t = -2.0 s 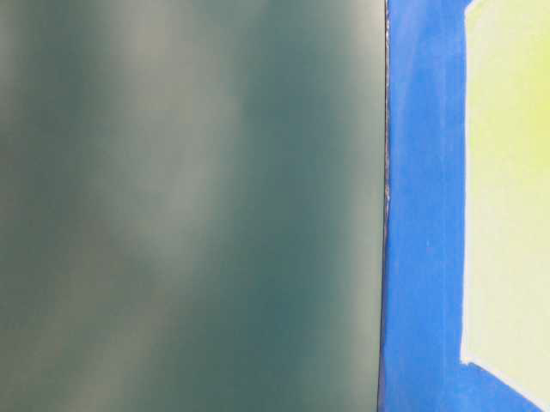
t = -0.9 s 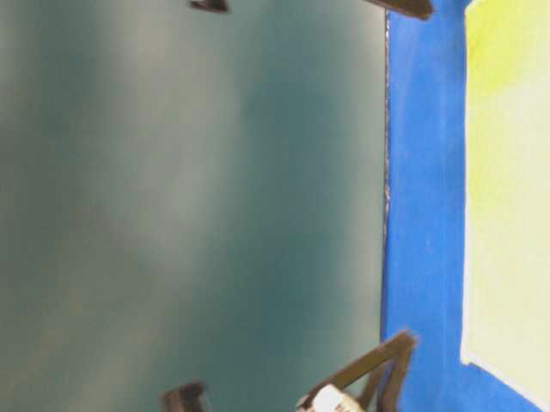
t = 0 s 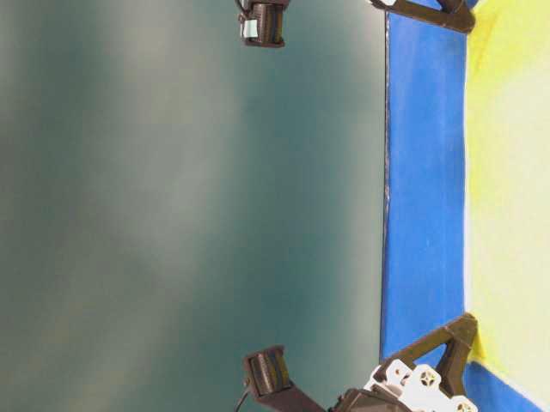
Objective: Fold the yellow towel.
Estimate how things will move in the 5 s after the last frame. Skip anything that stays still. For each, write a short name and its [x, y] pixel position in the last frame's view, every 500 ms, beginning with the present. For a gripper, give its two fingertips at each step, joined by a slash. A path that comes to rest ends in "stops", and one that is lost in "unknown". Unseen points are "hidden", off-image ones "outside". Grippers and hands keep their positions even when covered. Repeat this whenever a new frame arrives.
yellow towel: [509, 193] [486, 202] [490, 196] hidden hidden hidden hidden hidden hidden hidden [469, 206]
left gripper: [474, 320]/[469, 315] [421, 335]/[417, 330] [443, 347]/[437, 341] outside outside outside [543, 381]/[505, 364] [548, 392]/[540, 380] [548, 394]/[548, 384] [548, 398]/[548, 392] [422, 352]/[419, 344]
right gripper: [473, 25]/[469, 32] [427, 27]/[422, 33] [425, 15]/[421, 22] outside outside outside outside outside outside outside outside

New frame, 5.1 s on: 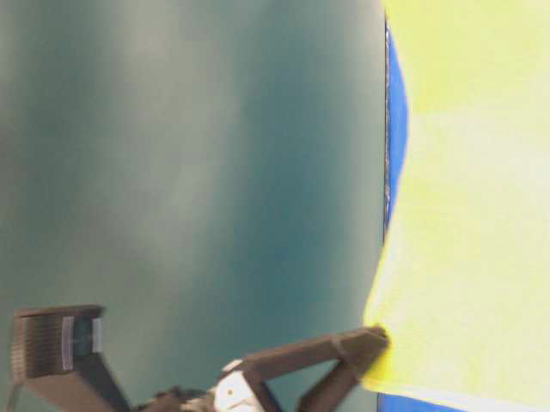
yellow towel: [469, 206] [443, 202] [422, 141] [437, 92] [454, 81] [472, 85] [488, 93] [490, 124] [490, 151] stops
left gripper: [387, 339]/[382, 330] [357, 336]/[350, 325] [321, 182]/[310, 171] [327, 62]/[314, 50] [391, 53]/[380, 41] [477, 85]/[473, 74] [548, 121]/[548, 110] [548, 178]/[548, 166] [520, 250]/[515, 228] [335, 374]/[322, 335] outside
right gripper: outside outside [291, 81]/[286, 87] [284, 118]/[279, 125] [306, 122]/[301, 129] [340, 139]/[335, 146] [367, 157]/[363, 164] [366, 177]/[362, 184] [360, 169]/[354, 176] [279, 111]/[273, 117] outside

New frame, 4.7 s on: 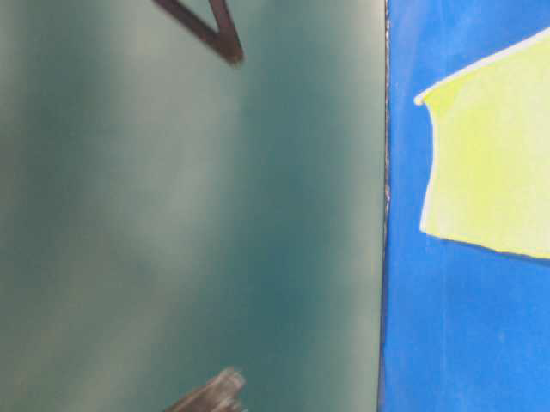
yellow towel: [490, 153] [490, 153] [490, 153] [490, 153] [491, 153] [491, 153] [481, 154] [472, 153] [482, 149] [503, 147] [513, 146]
left gripper: [251, 410]/[238, 375] outside outside [402, 238]/[394, 231] [430, 226]/[425, 219] [446, 217]/[442, 211] [424, 219]/[419, 214] [404, 229]/[399, 223] [434, 242]/[427, 235] [492, 259]/[485, 249] [528, 289]/[526, 273]
right gripper: [242, 59]/[235, 65] outside outside [417, 93]/[411, 100] [440, 91]/[435, 100] [453, 91]/[448, 100] [427, 92]/[423, 100] [400, 91]/[395, 98] [425, 70]/[420, 78] [486, 40]/[479, 49] [526, 30]/[518, 40]

